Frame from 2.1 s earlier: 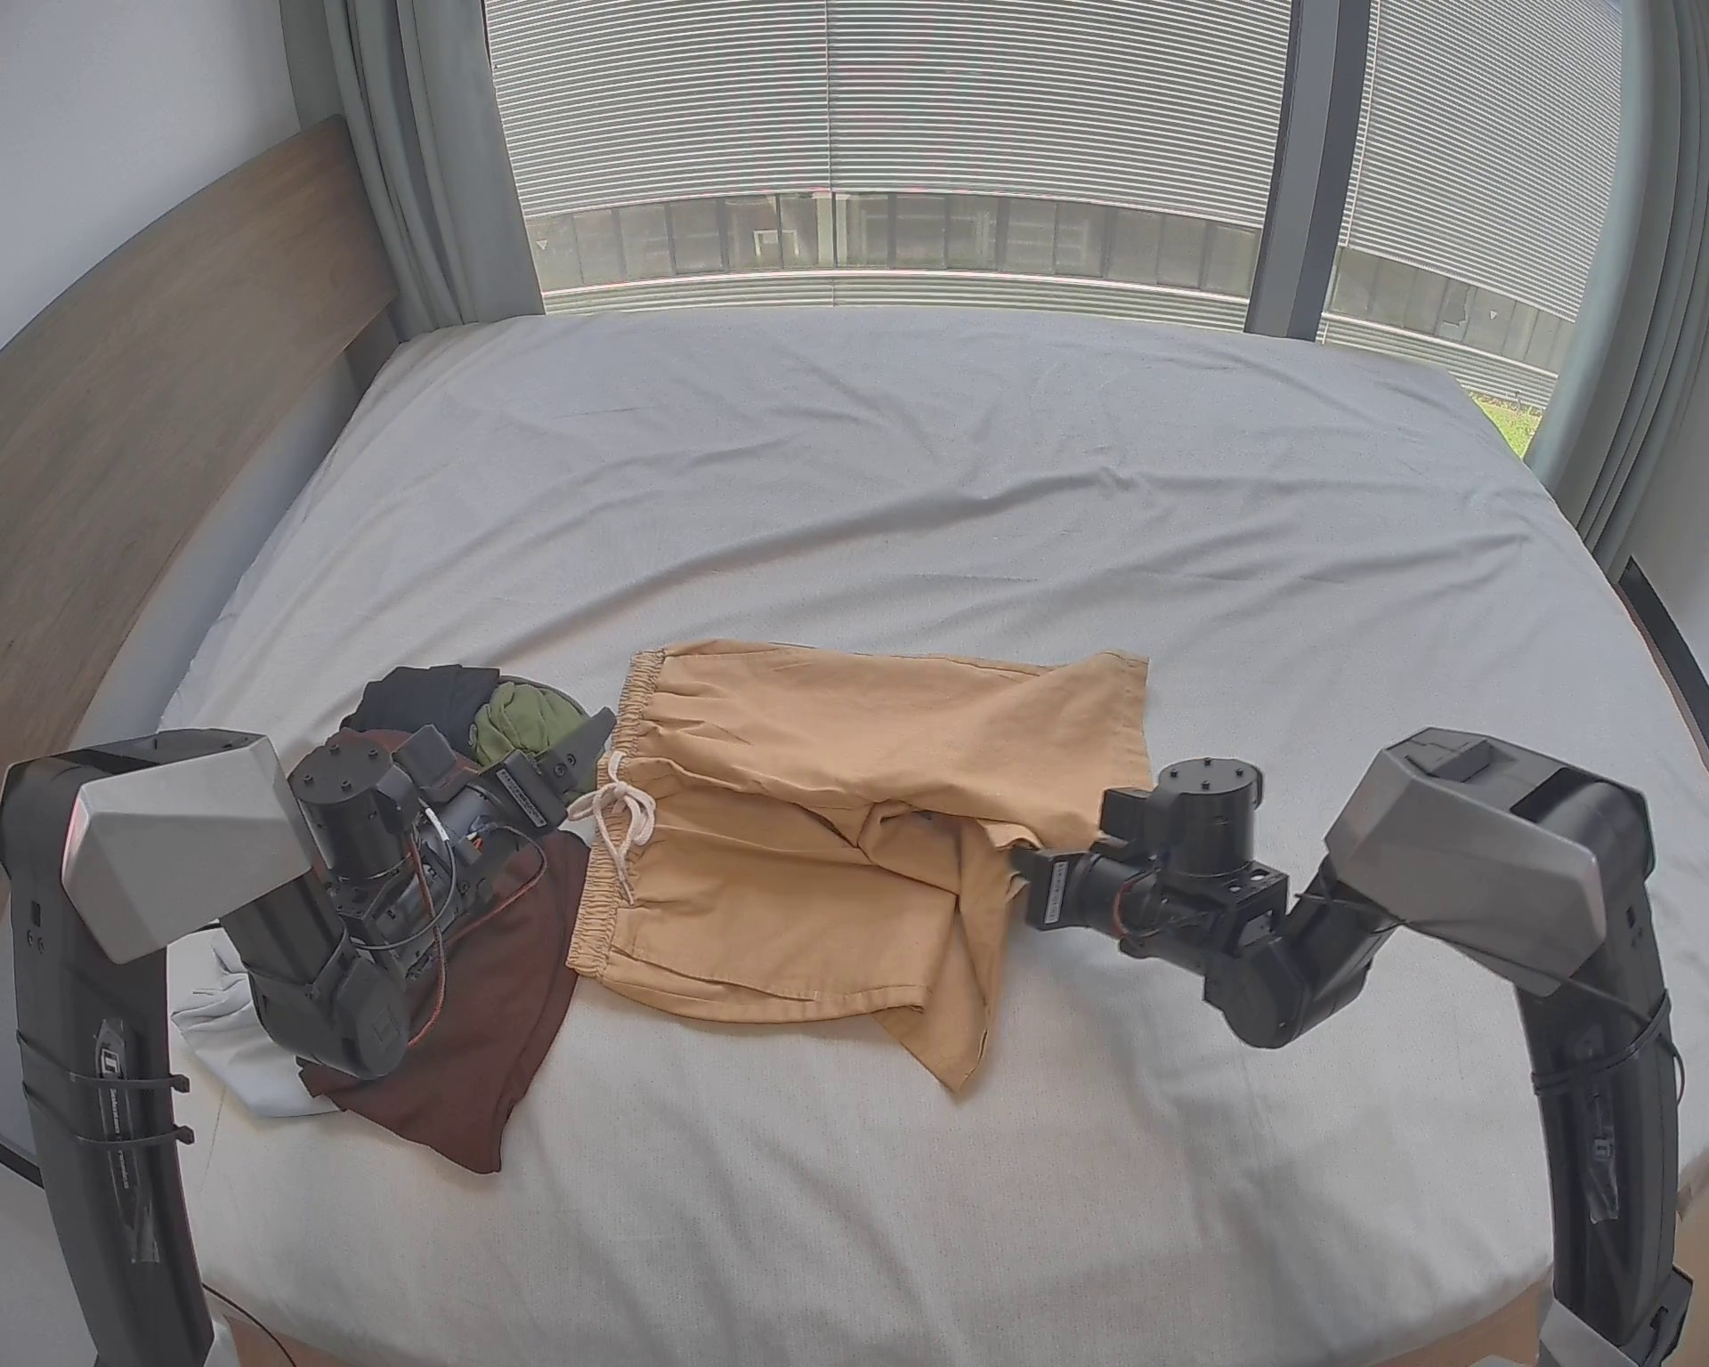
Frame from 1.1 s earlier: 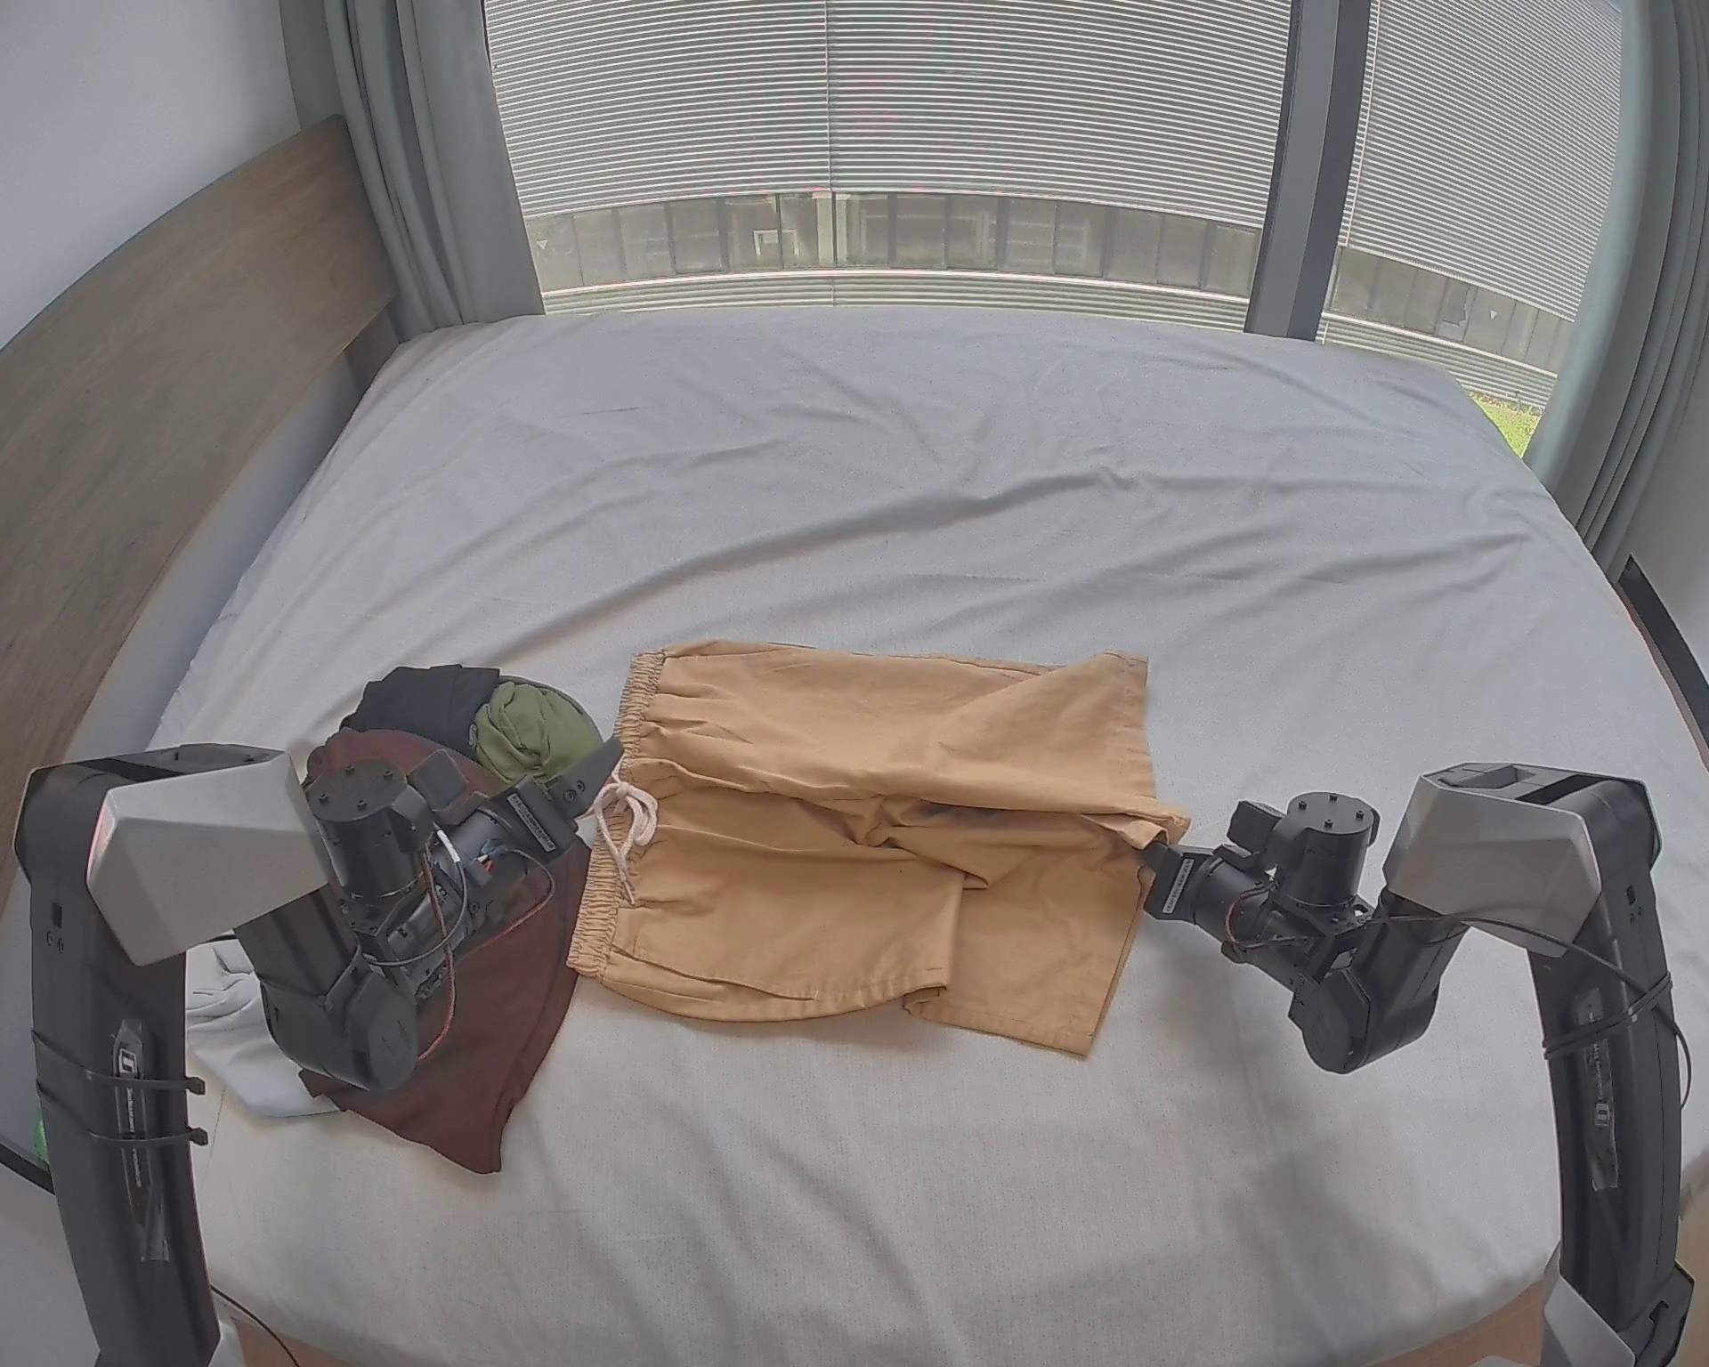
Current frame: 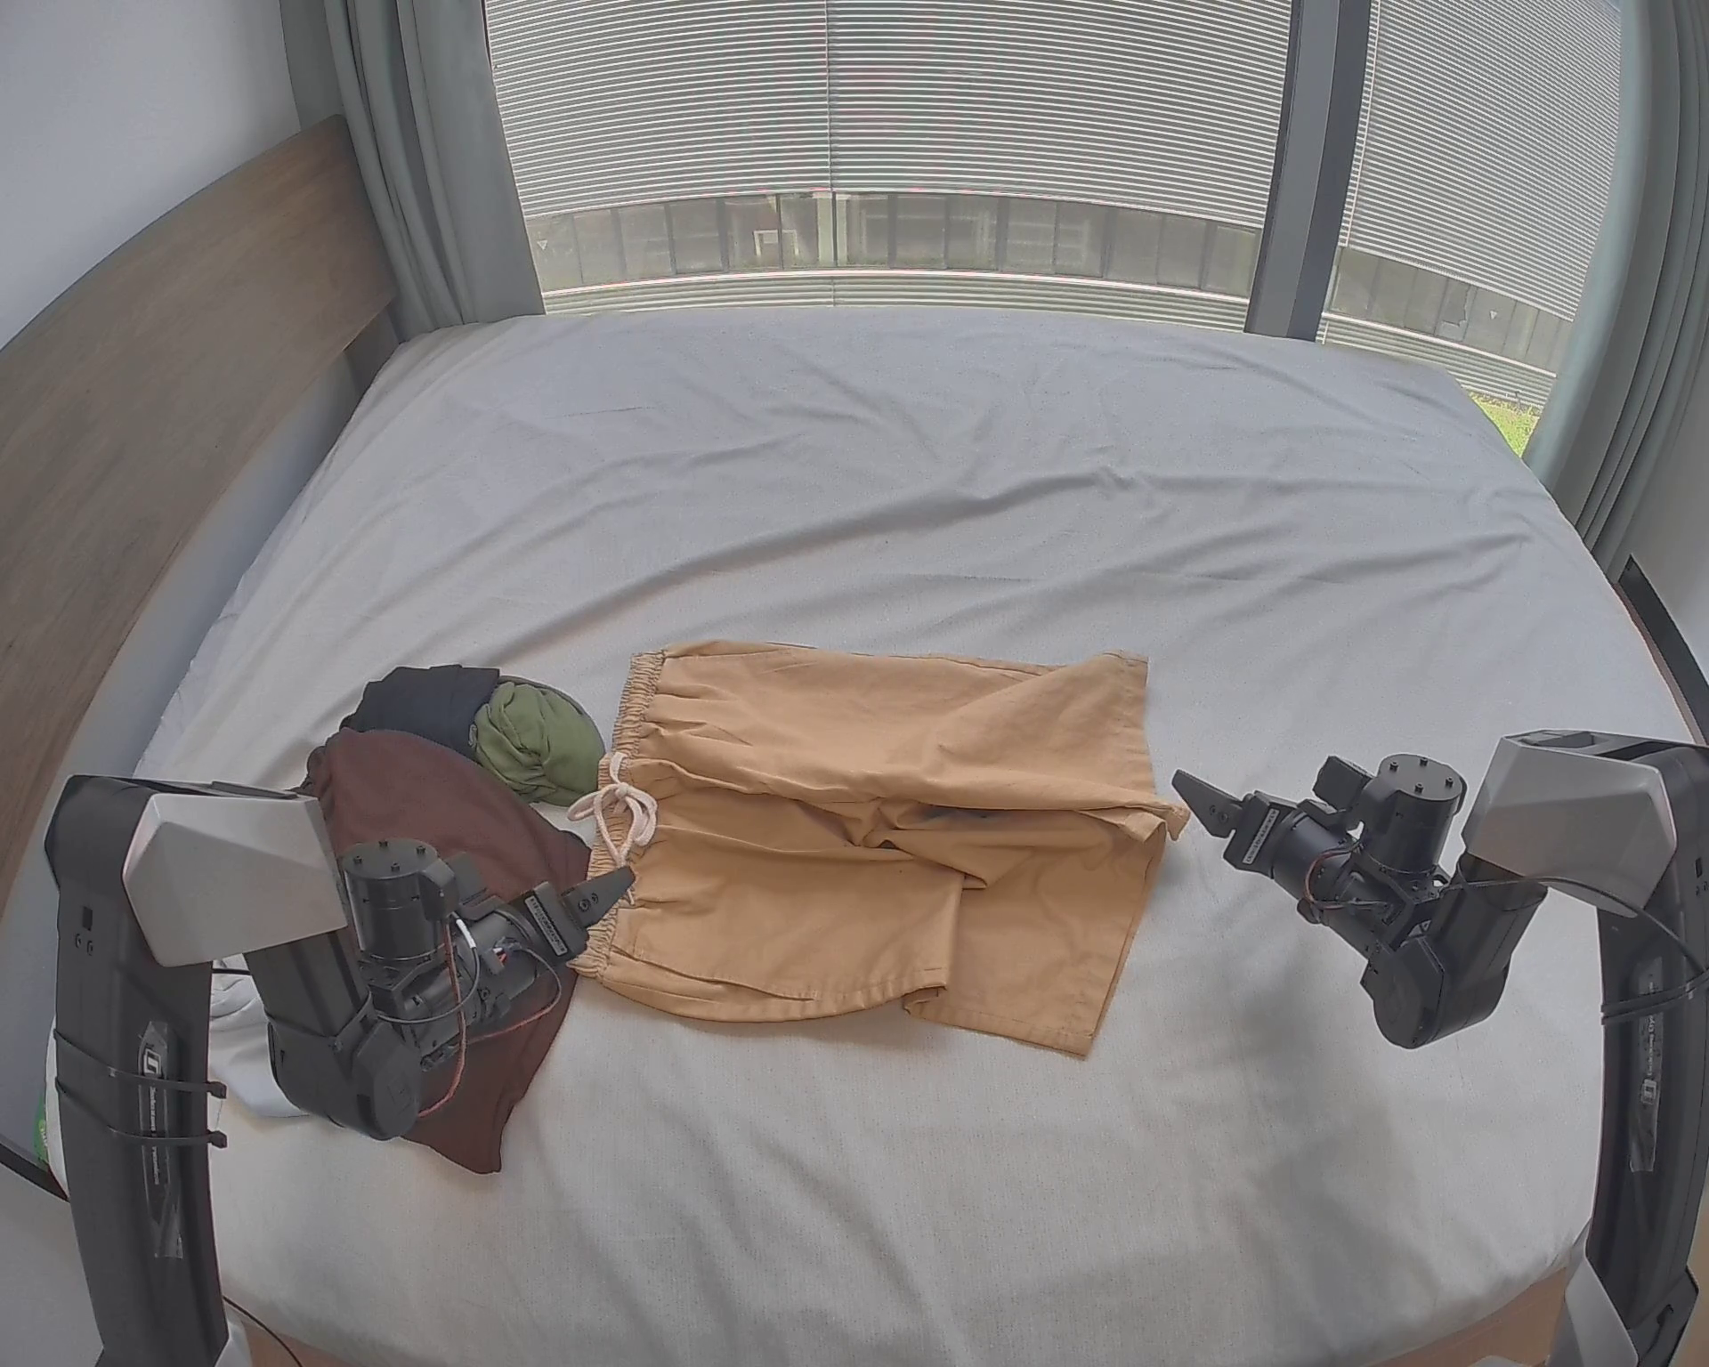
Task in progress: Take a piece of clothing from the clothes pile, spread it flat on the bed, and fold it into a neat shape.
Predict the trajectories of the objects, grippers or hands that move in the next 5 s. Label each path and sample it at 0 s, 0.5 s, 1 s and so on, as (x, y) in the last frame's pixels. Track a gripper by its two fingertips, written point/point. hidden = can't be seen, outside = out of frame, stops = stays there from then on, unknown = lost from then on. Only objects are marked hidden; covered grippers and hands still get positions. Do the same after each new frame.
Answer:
tan drawstring shorts: (868, 836) (868, 836) (868, 836) (868, 836) (868, 836) (868, 836) (868, 836) (869, 837) (879, 845) (893, 880) (899, 910)
robot's left gripper: (552, 910)/(627, 871) (563, 950)/(641, 911) (568, 955)/(643, 918) (600, 941)/(607, 938) (601, 932)/(607, 929) (601, 930)/(607, 927) (601, 928)/(607, 924) (600, 927)/(606, 924) (605, 943)/(611, 940) (590, 992)/(597, 990) (577, 1060)/(584, 1059)
robot's right gripper: (1184, 771)/(1260, 792) (1186, 767)/(1262, 787) (1187, 769)/(1263, 790) (1170, 830)/(1246, 847) (1091, 952)/(1162, 971) (1048, 995)/(1122, 1010) (1028, 1009)/(1102, 1023) (1053, 1017)/(1057, 1018) (1098, 1042)/(1103, 1043) (1168, 1079)/(1172, 1080) (1203, 1119)/(1208, 1120)

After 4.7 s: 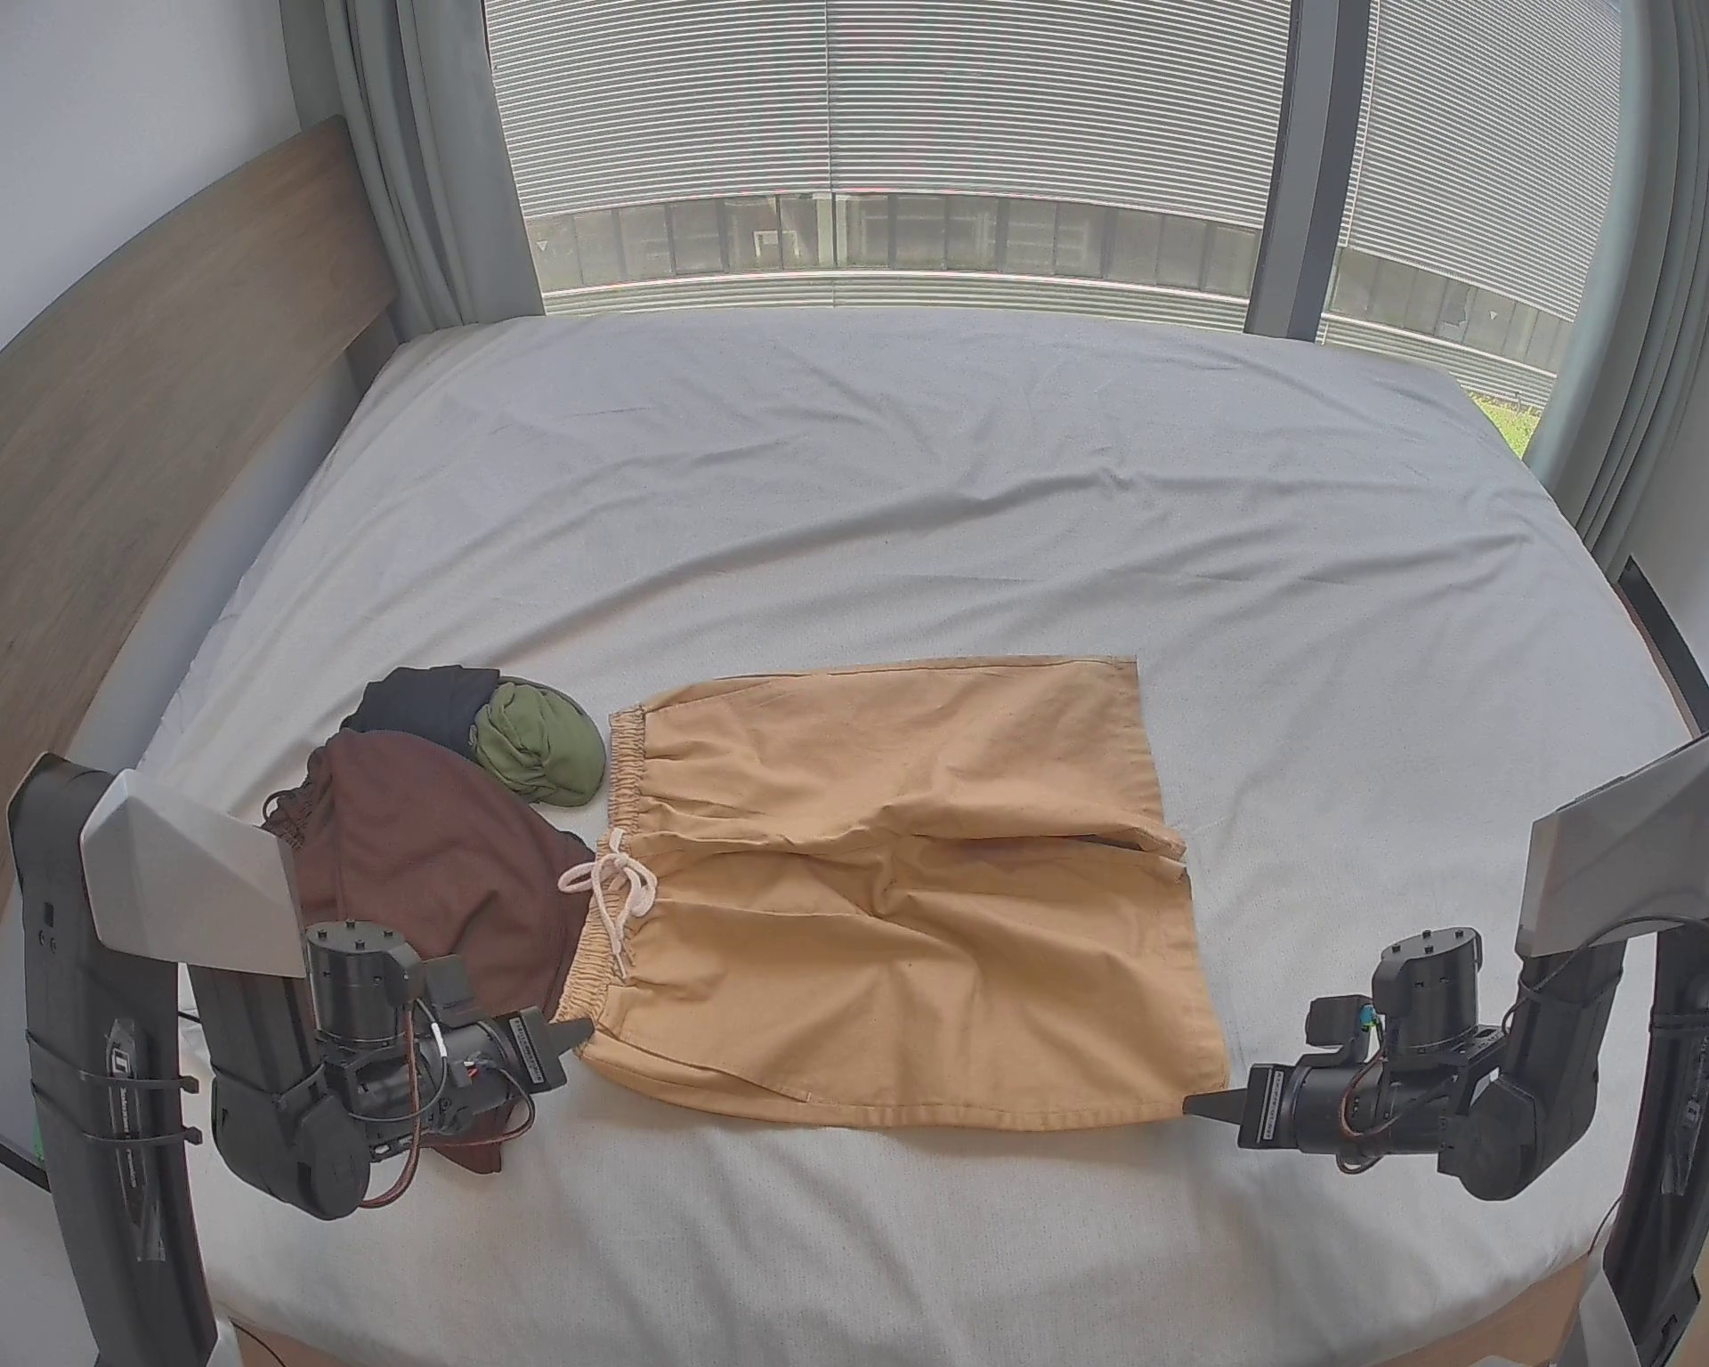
robot's left gripper: (583, 1024)/(589, 1022) (569, 1067)/(576, 1066) (562, 1076)/(571, 1076) (529, 1060)/(615, 1051) (532, 1057)/(618, 1048) (536, 1062)/(622, 1054) (538, 1065)/(624, 1057) (539, 1067)/(625, 1060) (532, 1066)/(617, 1057) (527, 1068)/(610, 1053) (571, 1061)/(587, 1058)
robot's right gripper: (1188, 1095)/(1192, 1096) (1208, 1131)/(1213, 1131) (1201, 1124)/(1223, 1121) (1188, 1011)/(1260, 1019) (1174, 825)/(1228, 872) (1134, 807)/(1183, 866) (1159, 832)/(1164, 839) (1185, 821)/(1190, 827) (1165, 821)/(1216, 872) (1215, 863)/(1276, 903) (1227, 864)/(1287, 904)

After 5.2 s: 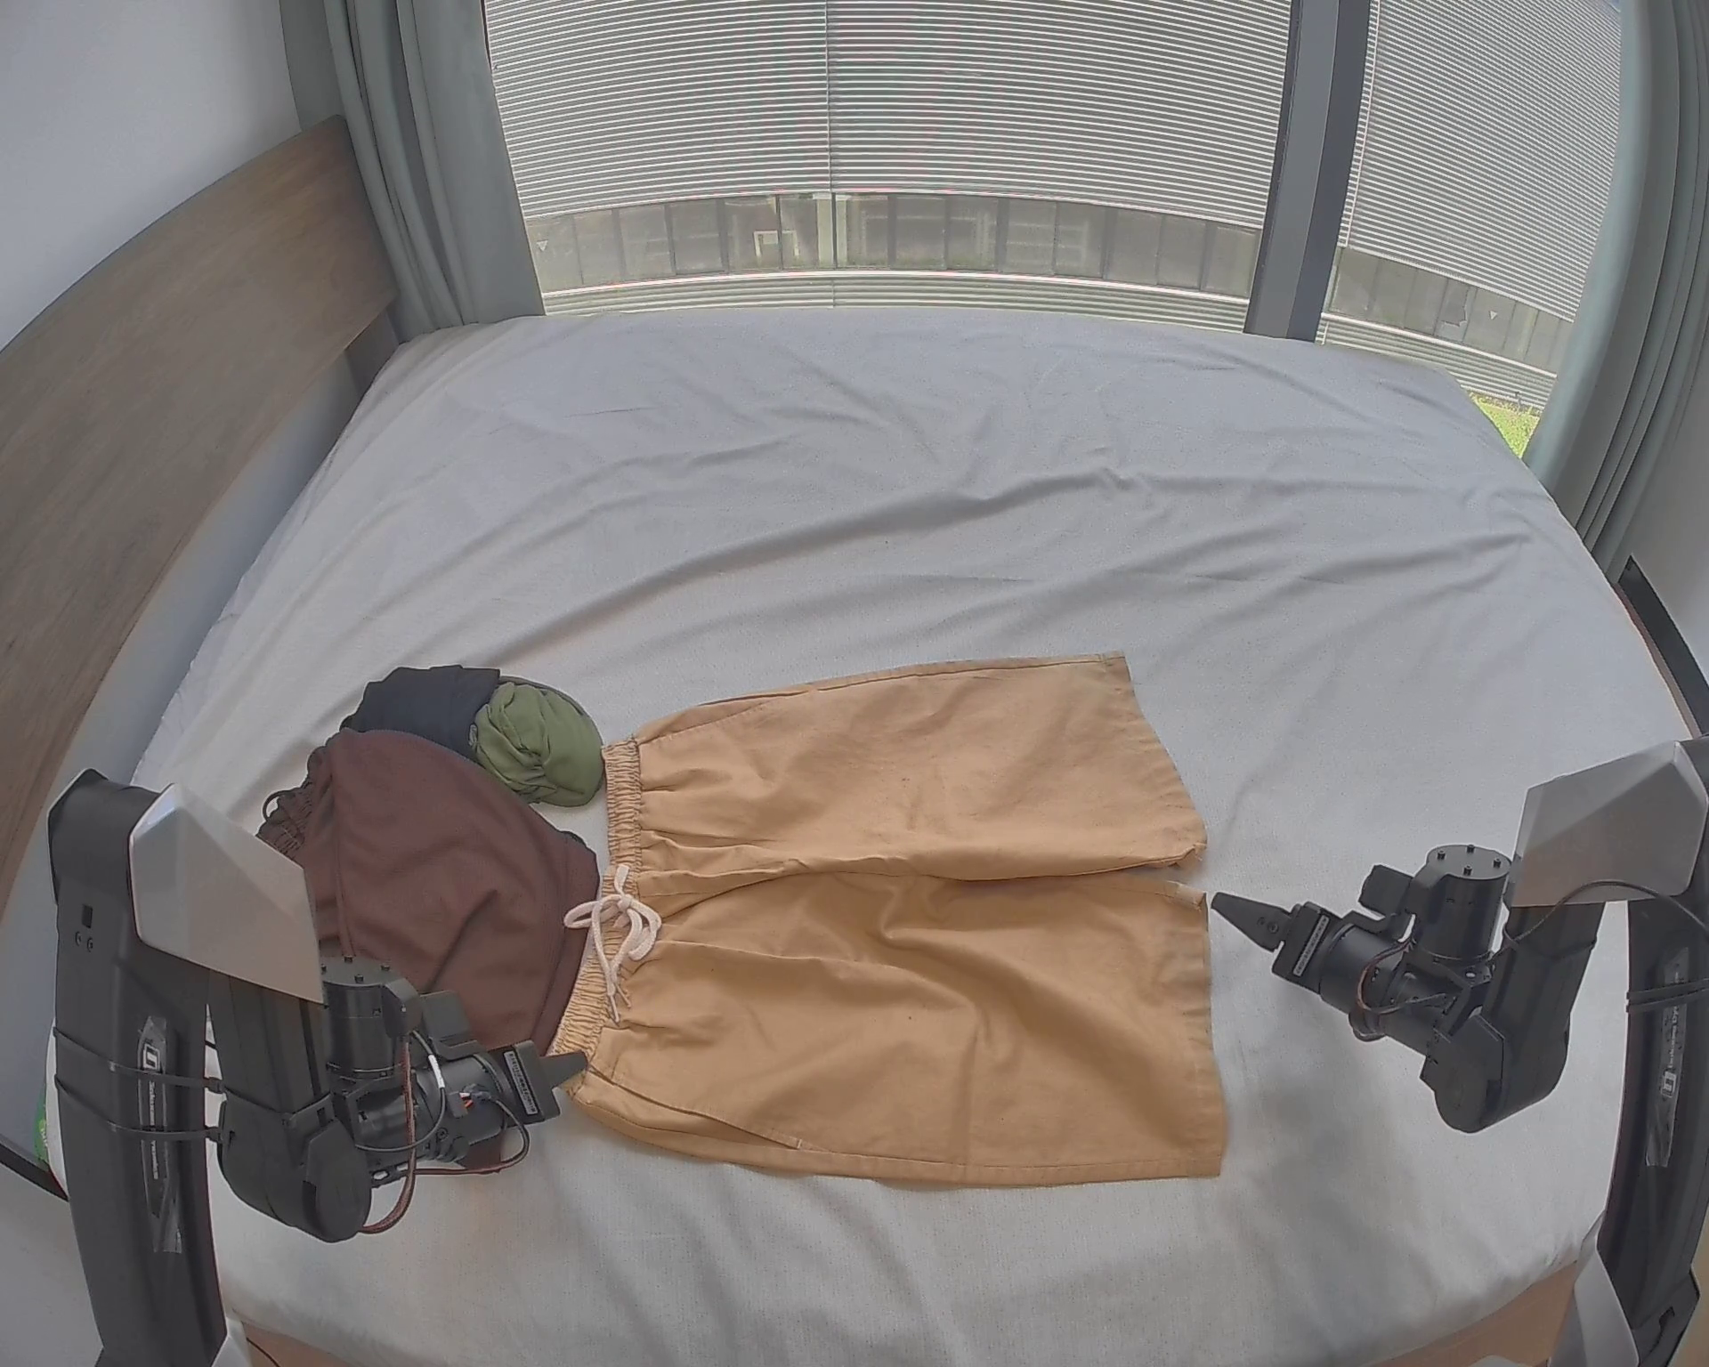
tan drawstring shorts: (905, 924) (905, 924) (905, 924) (905, 924) (906, 926) (907, 938) (906, 957) (905, 940) (903, 911) (911, 877) (922, 853)
robot's left gripper: (576, 1059)/(582, 1057) (579, 1059)/(585, 1058) (579, 1059)/(586, 1058) (579, 1060)/(586, 1059) (580, 1060)/(586, 1059) (583, 1094)/(589, 1093) (562, 1139)/(569, 1140) (577, 1073)/(584, 1072) (588, 999)/(594, 997) (588, 952)/(594, 950) (591, 910)/(597, 907)
robot's right gripper: (1221, 891)/(1286, 924) (1167, 1030)/(1242, 1050) (1155, 1126)/(1236, 1127) (1142, 1135)/(1220, 1131) (1184, 1150)/(1189, 1150) (1201, 1175)/(1205, 1174) (1221, 1190)/(1226, 1189) (1227, 1104)/(1232, 1103) (1228, 1006)/(1232, 1006) (1244, 908)/(1248, 909) (1251, 804)/(1255, 805)

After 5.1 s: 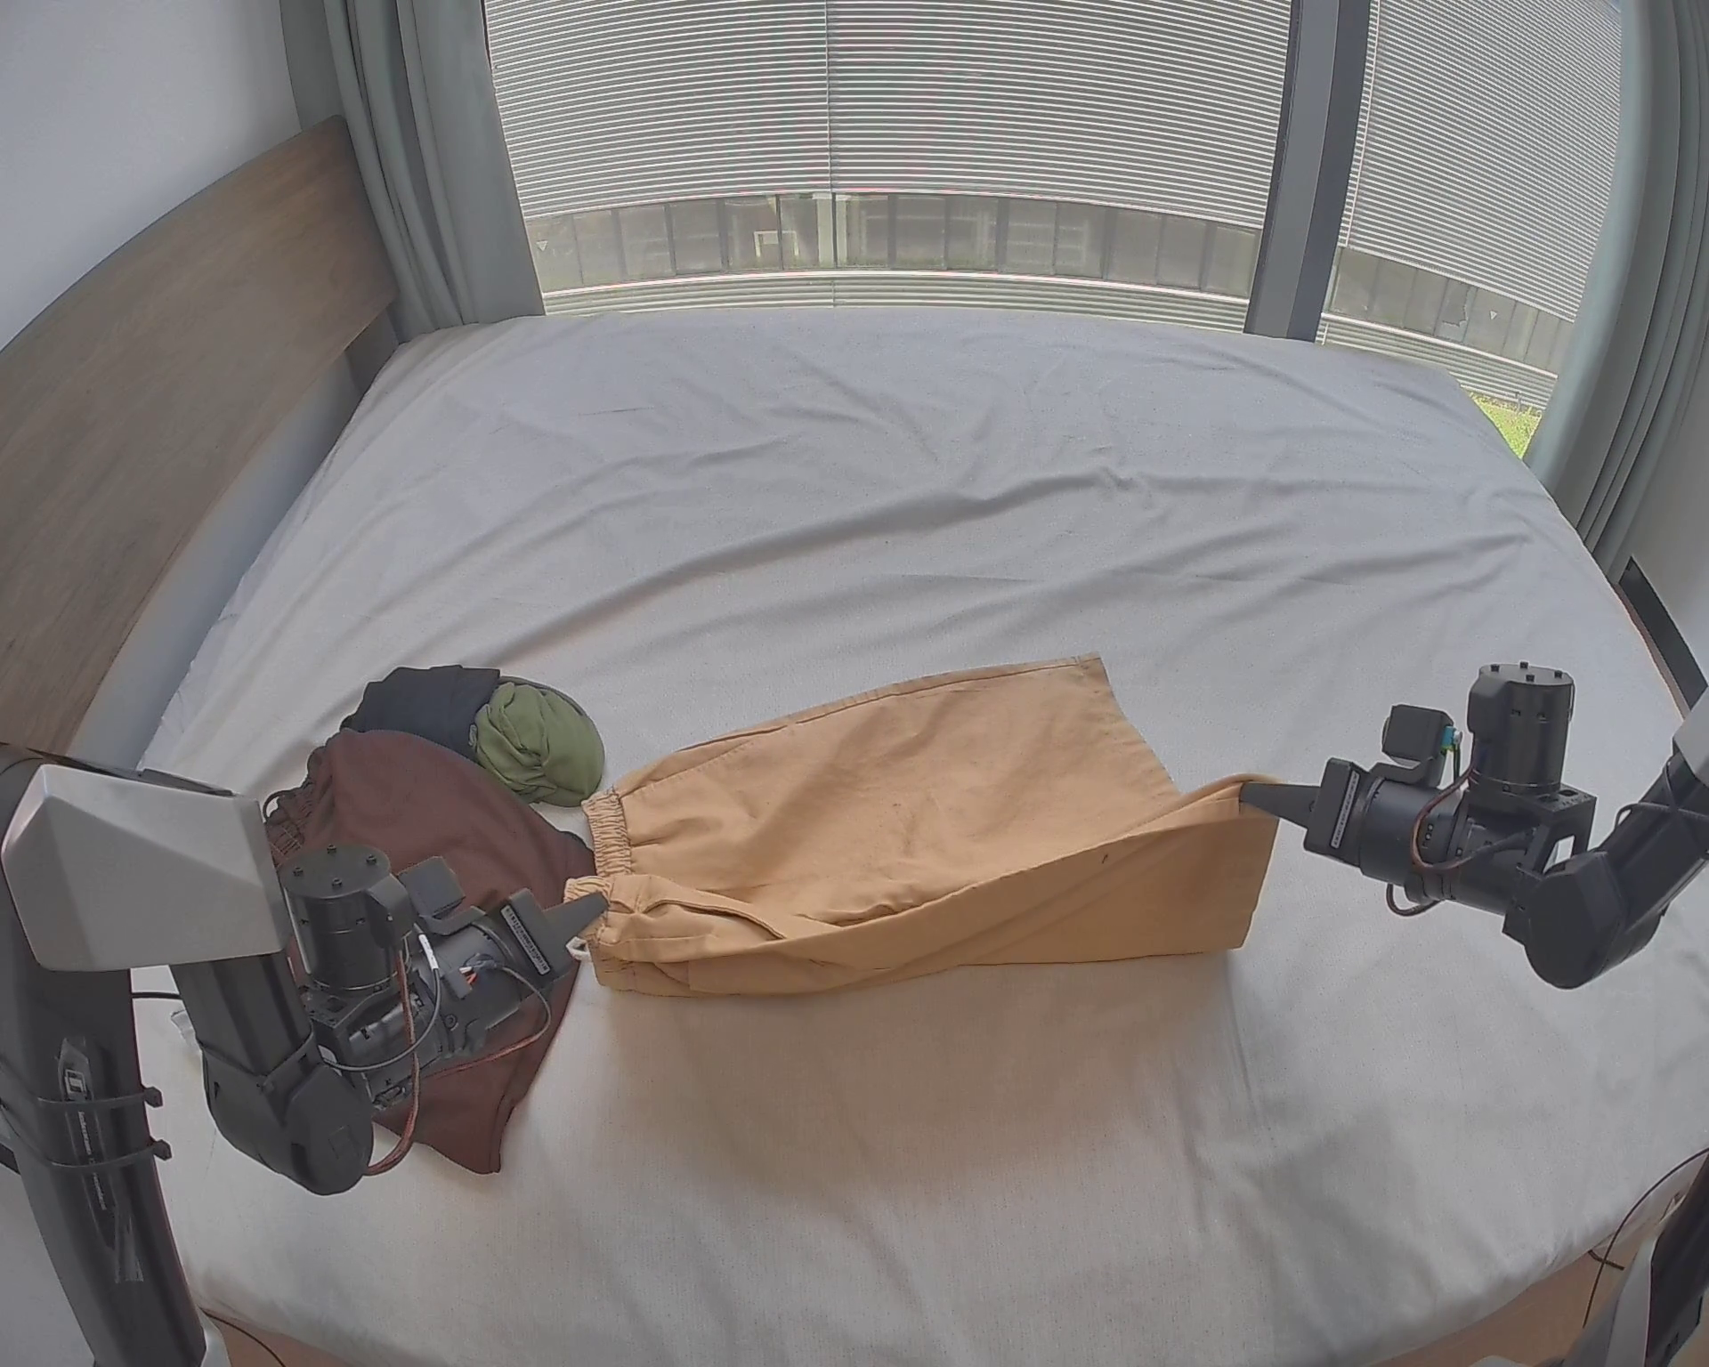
tan drawstring shorts: (924, 849) (932, 836) (928, 823) (920, 814) (911, 812) (908, 814) stops
robot's left gripper: (593, 903)/(599, 899) (593, 864)/(599, 859) (588, 834)/(593, 828) (582, 817)/(586, 812) (584, 804)/(589, 798) (588, 794)/(593, 788) (592, 797)/(597, 792) (530, 802)/(583, 729) (540, 807)/(595, 733) (577, 824)/(657, 771) (555, 812)/(651, 778)
robot's right gripper: (1249, 787)/(1252, 789) (1234, 720)/(1238, 722) (1215, 658)/(1219, 661) (1180, 641)/(1185, 643) (1158, 638)/(1162, 640) (1143, 635)/(1147, 637) (1134, 625)/(1138, 627) (1100, 555)/(1166, 597) (1097, 627)/(1168, 672) (1132, 727)/(1202, 773) (1135, 801)/(1206, 848)

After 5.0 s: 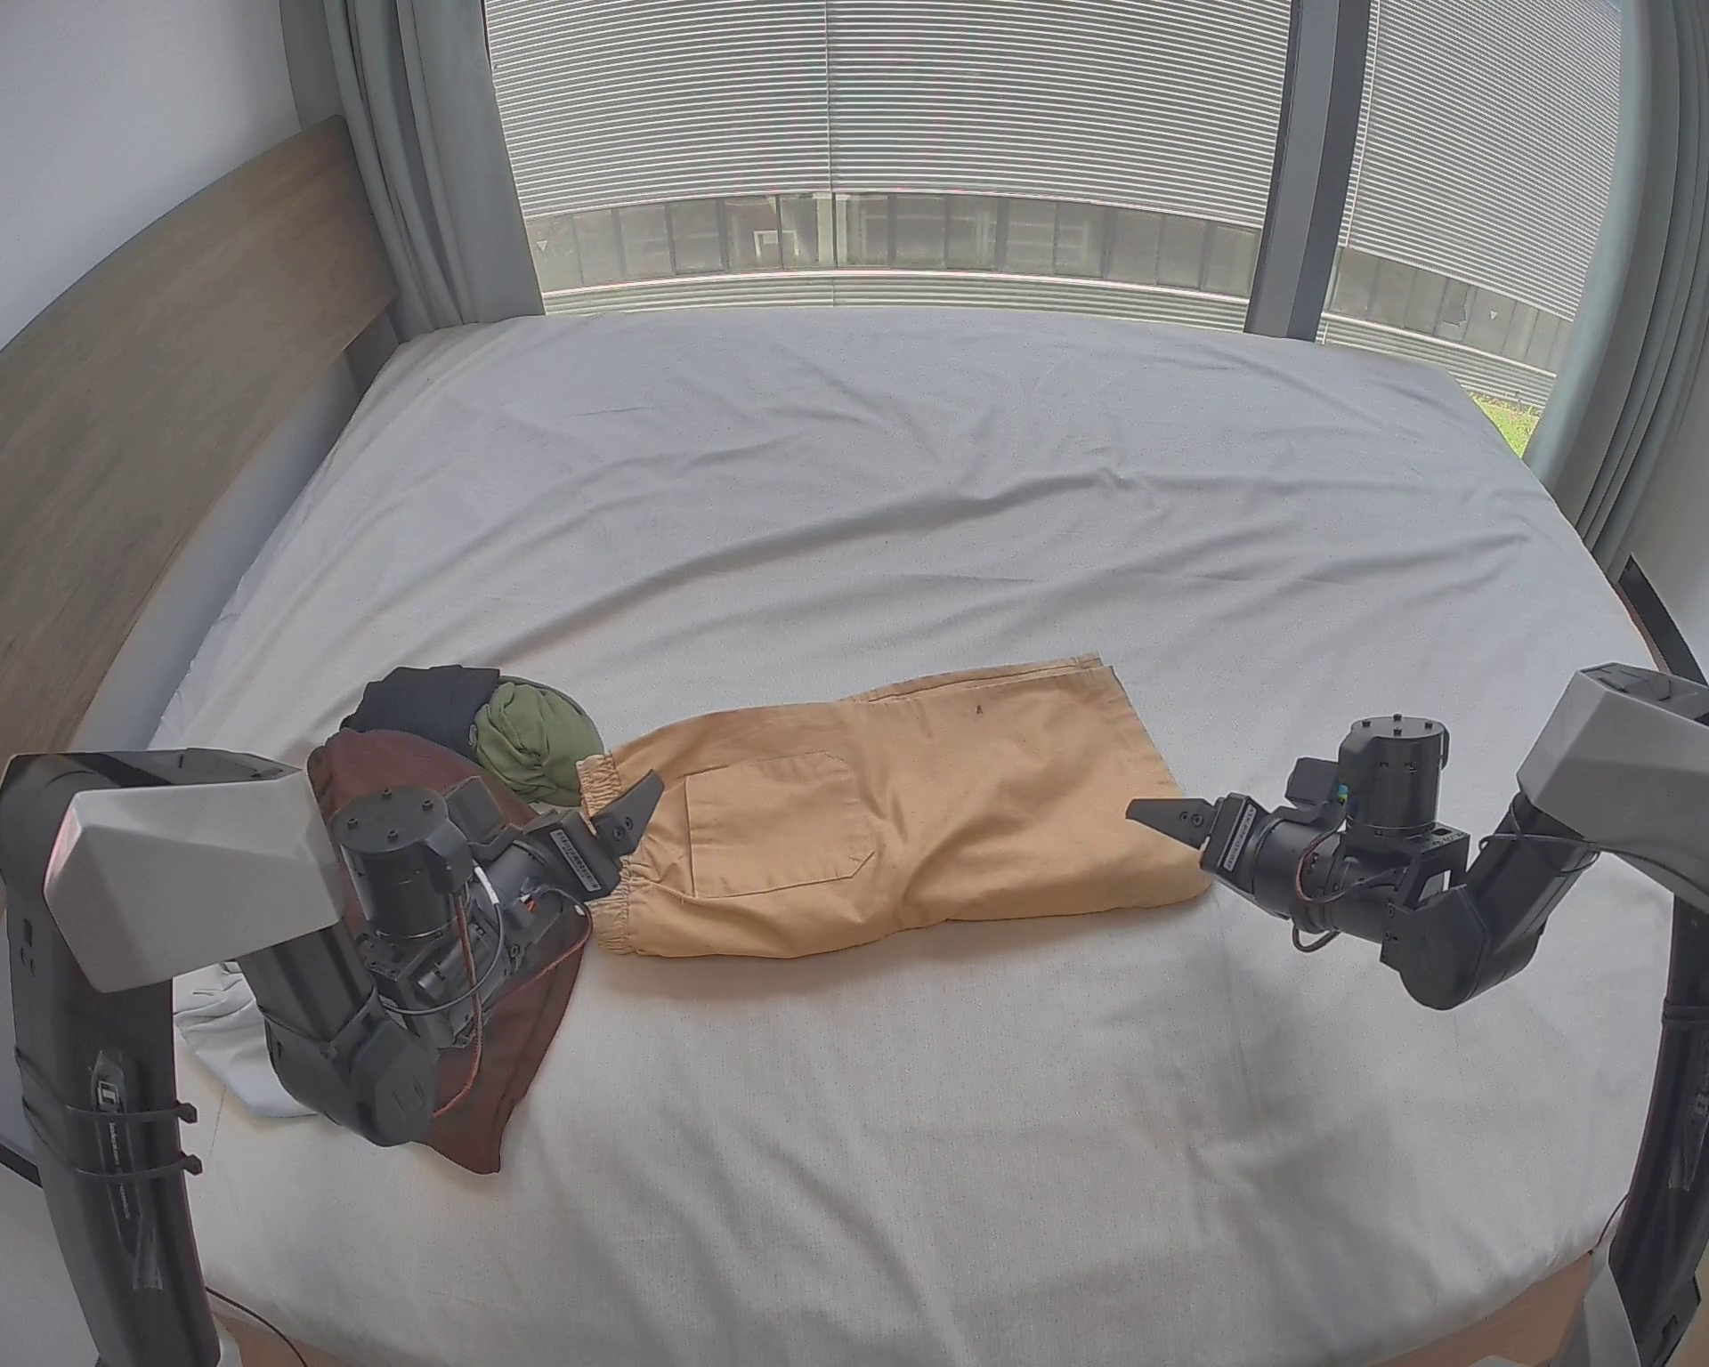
tan drawstring shorts: (894, 812) (894, 812) (894, 812) (894, 812) (894, 812) (896, 814) (903, 828) (948, 886) (979, 918) (985, 930) (985, 932)
robot's left gripper: (555, 812)/(651, 778) (545, 815)/(641, 781) (546, 816)/(641, 782) (548, 819)/(643, 785) (549, 823)/(643, 789) (549, 826)/(643, 791) (541, 825)/(634, 790) (534, 825)/(626, 789) (543, 837)/(635, 802) (591, 894)/(682, 856) (616, 922)/(703, 879)
robot's right gripper: (1135, 801)/(1206, 848) (1116, 854)/(1187, 896) (1091, 860)/(1159, 905) (1041, 819)/(1102, 861) (1035, 817)/(1093, 860) (1057, 855)/(1067, 862) (1077, 869)/(1080, 871) (1132, 959)/(1137, 960) (1173, 996)/(1178, 997) (1132, 1038)/(1218, 1053) (1098, 1074)/(1188, 1075)

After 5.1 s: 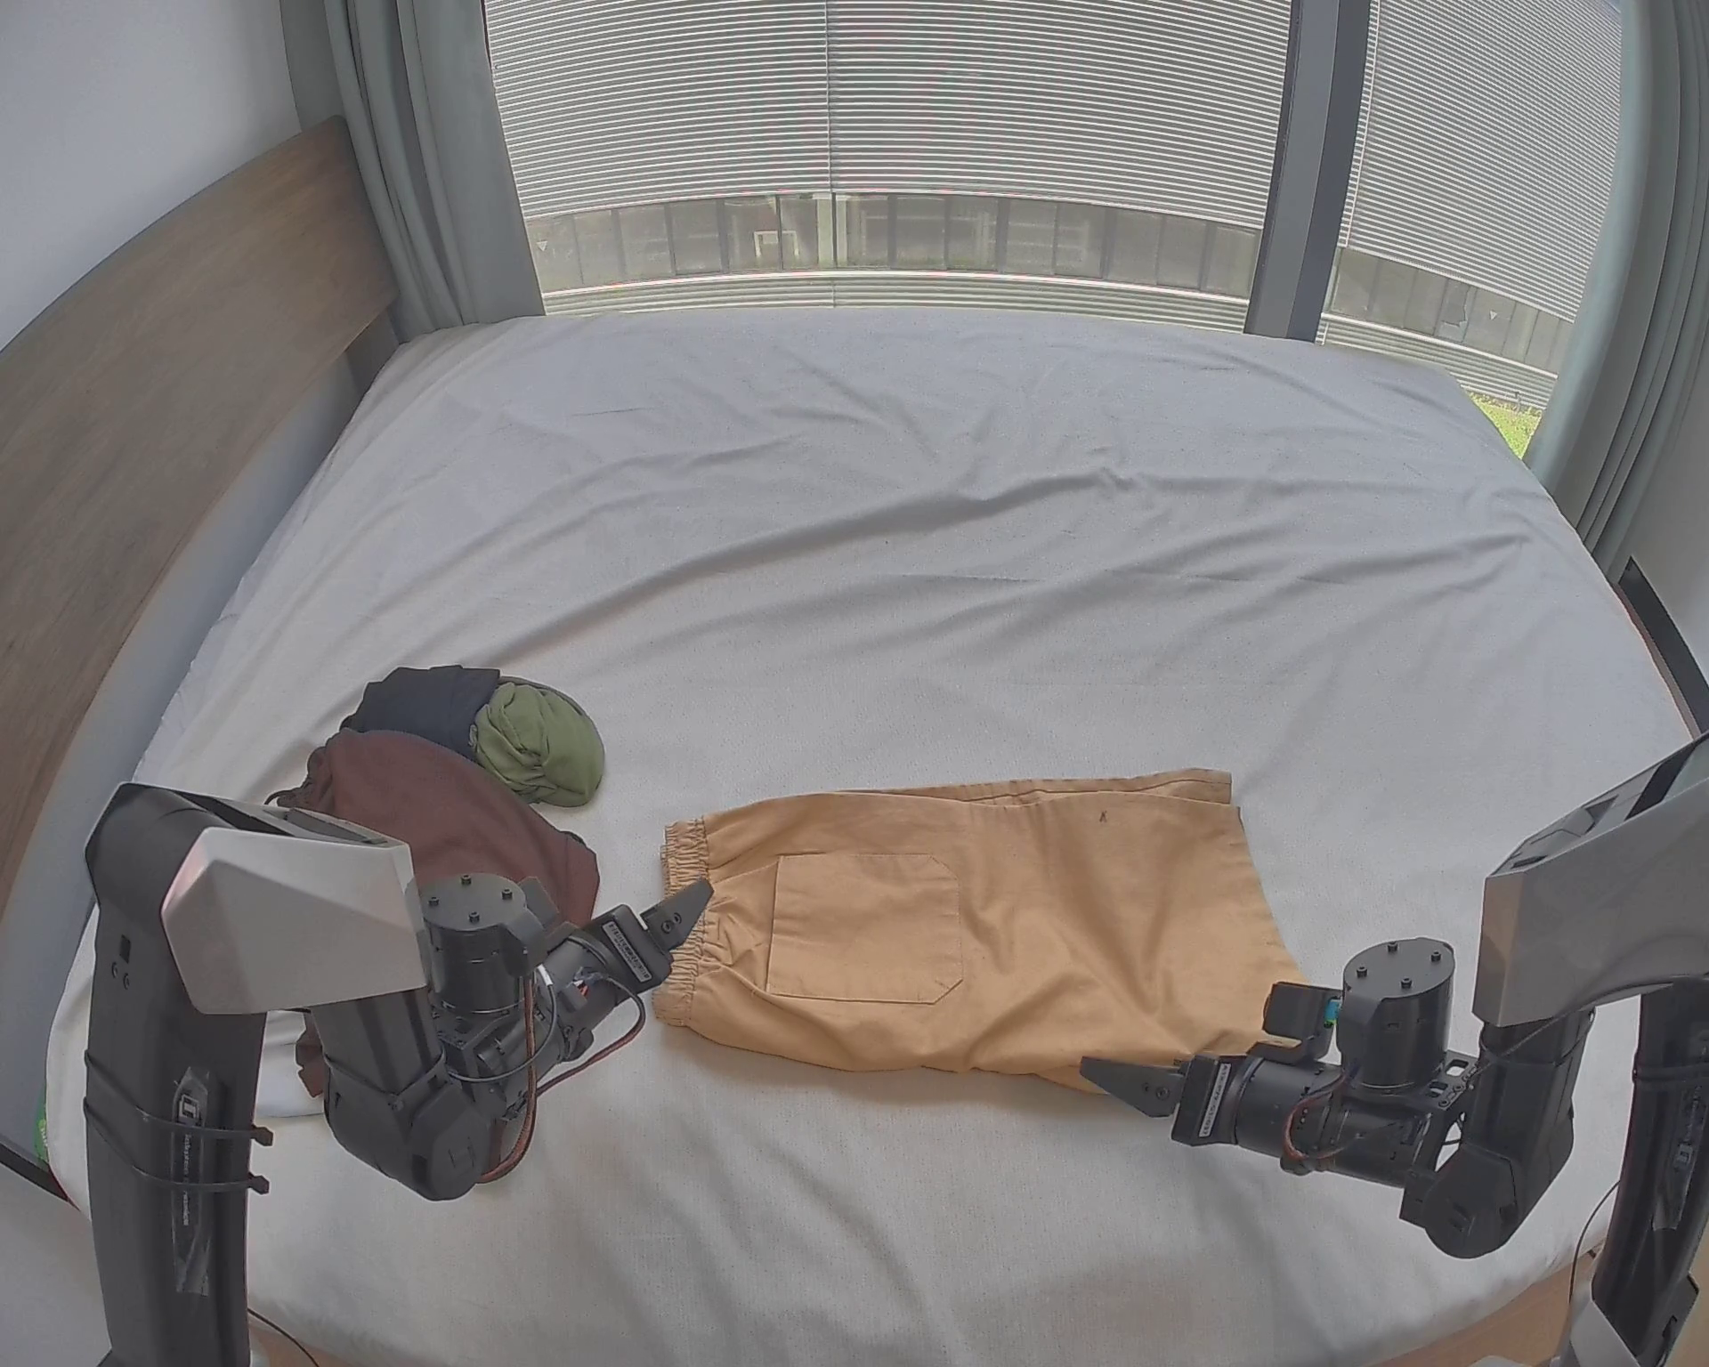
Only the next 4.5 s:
tan drawstring shorts: (985, 932) (985, 932) (985, 932) (985, 932) (983, 933) (958, 940) (897, 954) (830, 969) (853, 970) (875, 971)
robot's left gripper: (616, 926)/(704, 884) (635, 964)/(717, 916) (670, 994)/(754, 950) (692, 977)/(770, 925) (702, 966)/(758, 930) (696, 968)/(713, 957) (601, 948)/(618, 939) (524, 951)/(541, 942) (522, 942)/(540, 934) (632, 906)/(652, 899)
robot's right gripper: (1089, 1059)/(1180, 1061) (1061, 963)/(1149, 978) (1071, 941)/(1157, 958) stops

